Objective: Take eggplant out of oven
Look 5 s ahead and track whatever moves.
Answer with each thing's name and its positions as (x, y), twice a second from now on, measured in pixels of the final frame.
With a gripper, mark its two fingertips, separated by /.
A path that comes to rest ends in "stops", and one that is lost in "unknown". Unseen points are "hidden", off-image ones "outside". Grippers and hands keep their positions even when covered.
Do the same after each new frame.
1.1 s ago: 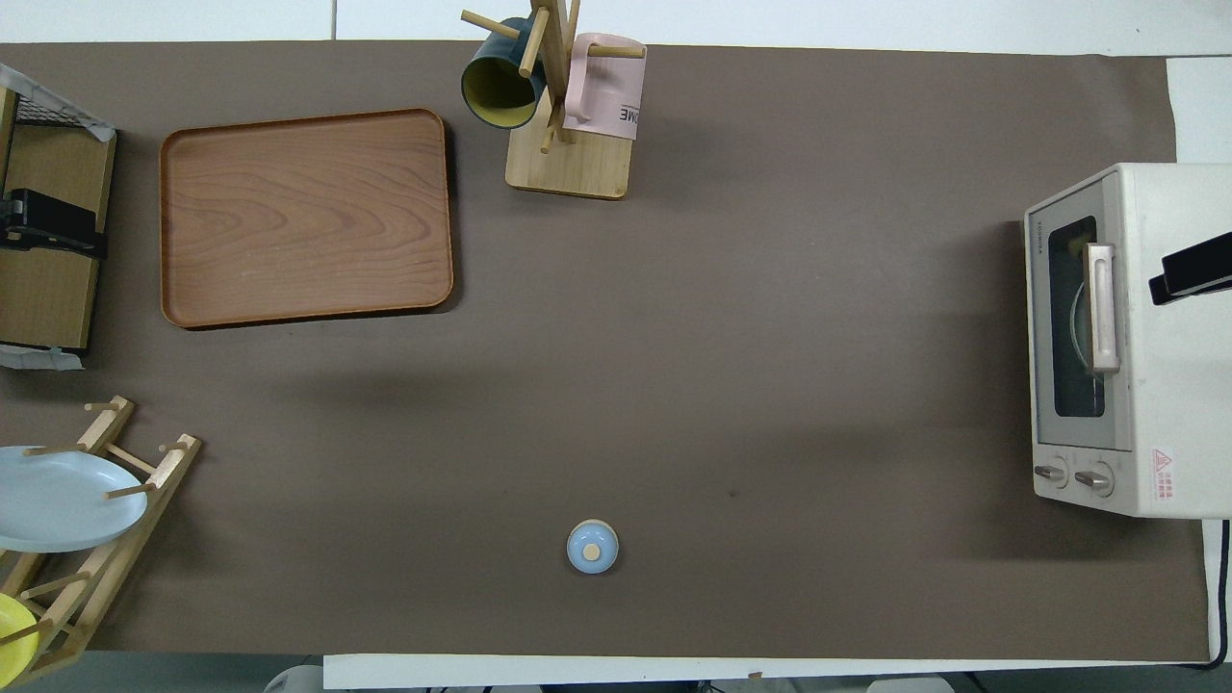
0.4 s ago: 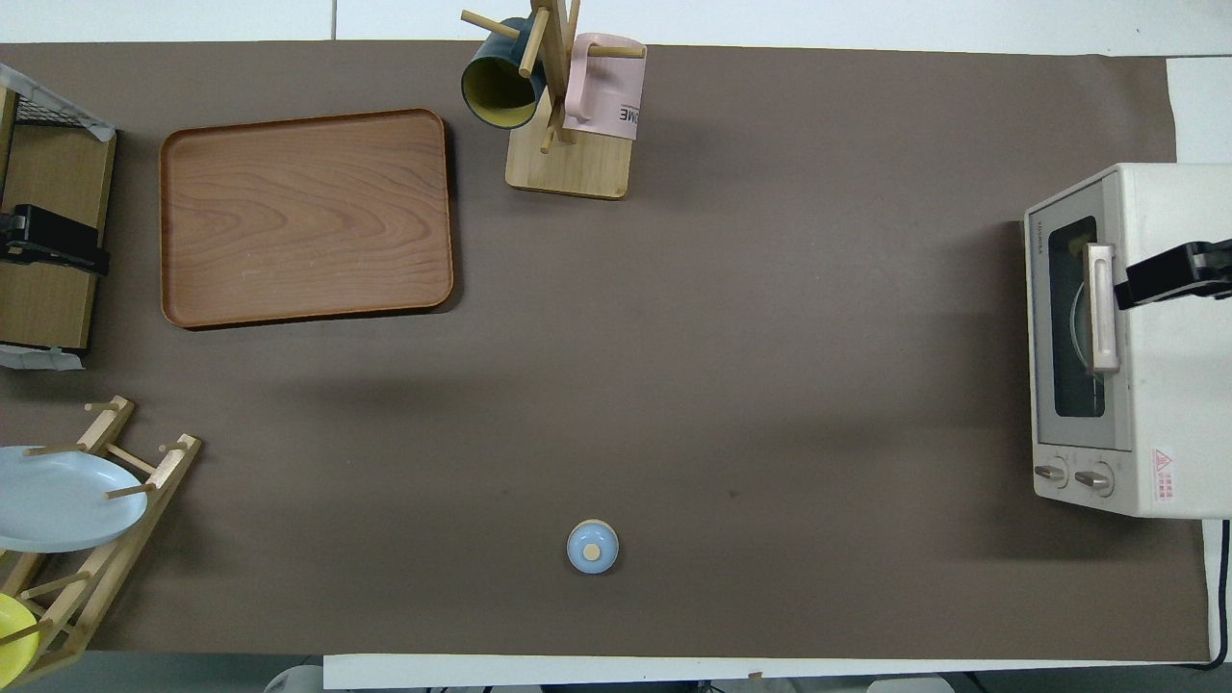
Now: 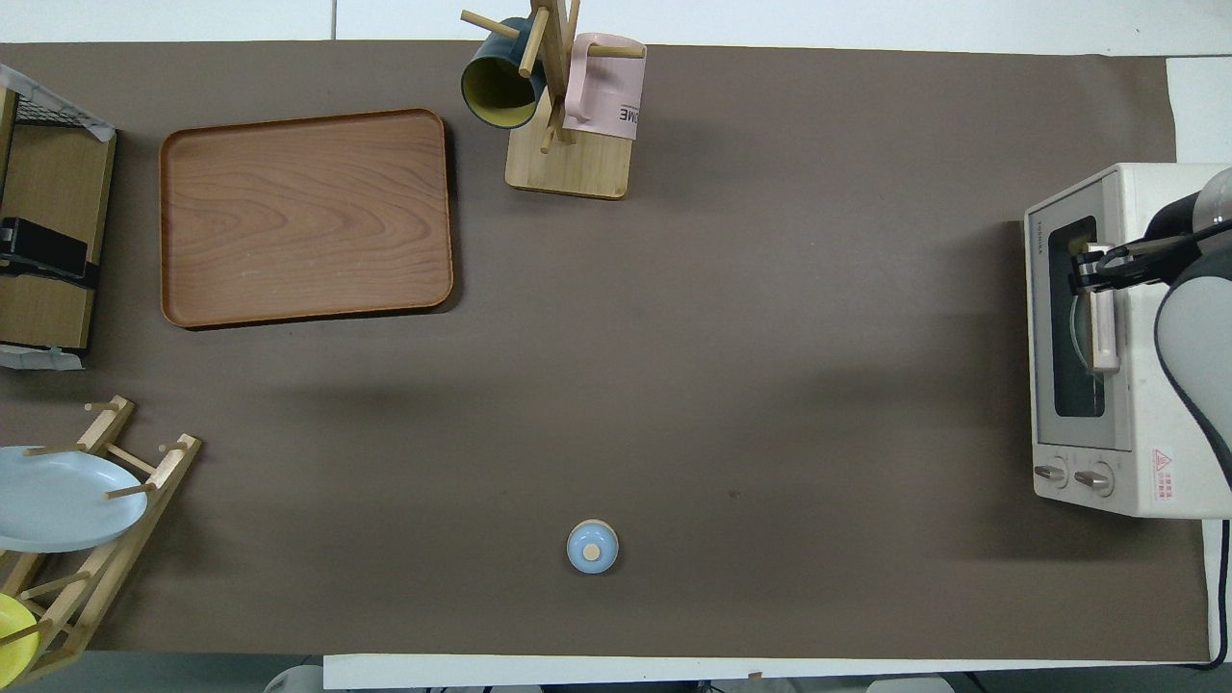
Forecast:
toaster oven door: (1078, 318) (1078, 318) (1078, 318) (1067, 318) (999, 318) (972, 326) stops
robot's left gripper: (84, 276)/outside (84, 276)/outside (84, 276)/outside (84, 276)/outside (83, 276)/outside (82, 276)/outside (82, 276)/outside (82, 276)/outside (82, 276)/outside (82, 276)/outside (59, 277)/outside
robot's right gripper: (1095, 283)/(1077, 286) (1131, 304)/(1130, 304) (1112, 313)/(1112, 313) (1071, 311)/(1070, 311) (946, 309)/(946, 309) (899, 311)/(897, 311) (894, 289)/(869, 291) (1008, 312)/(963, 313) (1020, 330)/(976, 331) (1009, 335)/(987, 337) (971, 329)/(969, 329)

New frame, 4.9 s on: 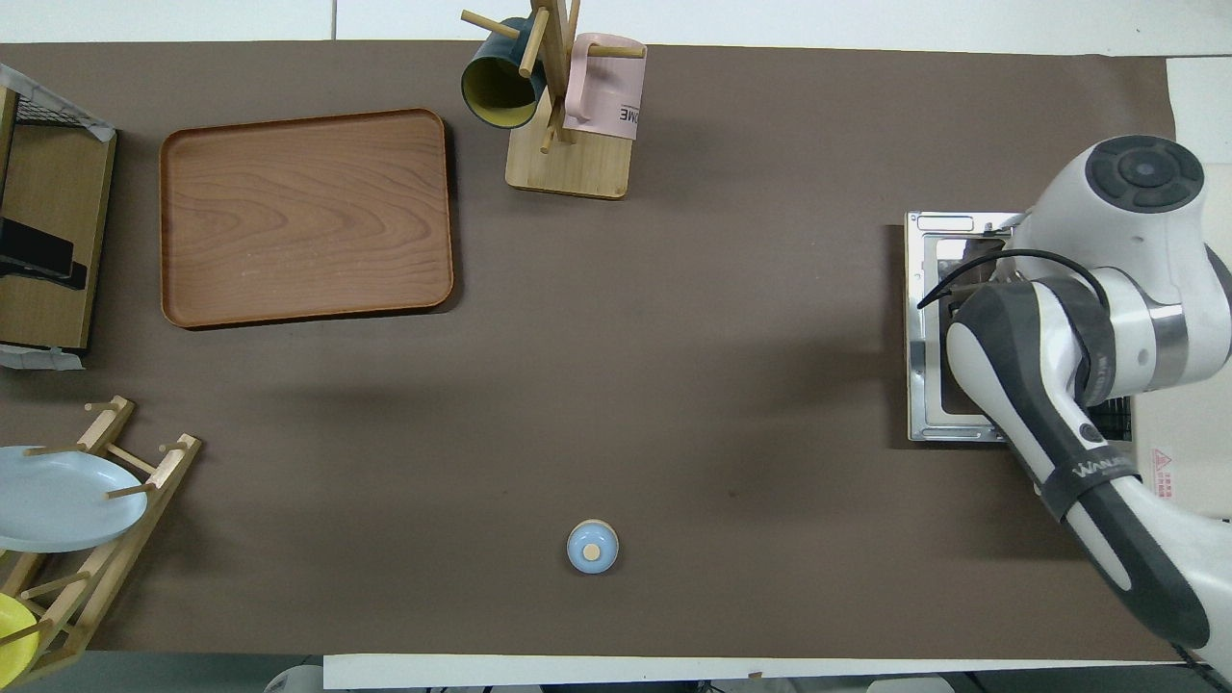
toaster oven door: (970, 327) (970, 327) (970, 327) (970, 327) (970, 327) (970, 327) (970, 327) (978, 325) (1012, 320) (1078, 318) (1078, 318)
light green plate: hidden hidden (693, 342) (619, 359) stops
dark purple eggplant: hidden hidden (713, 322) (653, 343) (647, 345) (647, 345) (647, 345) (629, 328) (540, 276) (336, 191) (287, 181)
robot's left gripper: (67, 276)/outside (46, 278)/outside (44, 284)/outside (58, 286)/outside (238, 250)/(152, 272) (587, 301)/(516, 321) (651, 337)/(587, 356) (654, 343)/(625, 352) (562, 260)/(535, 273) (305, 185)/(276, 195) (287, 171)/(222, 188)
robot's right gripper: (985, 331)/(983, 332) (837, 328)/(835, 328) (599, 349)/(597, 349) (554, 352)/(538, 350) (709, 272)/(669, 267) (860, 313)/(859, 313) (895, 326)/(893, 326) (901, 325)/(899, 326) (967, 308)/(965, 309) (1122, 296)/(1098, 303) (1206, 258)/(1104, 276)

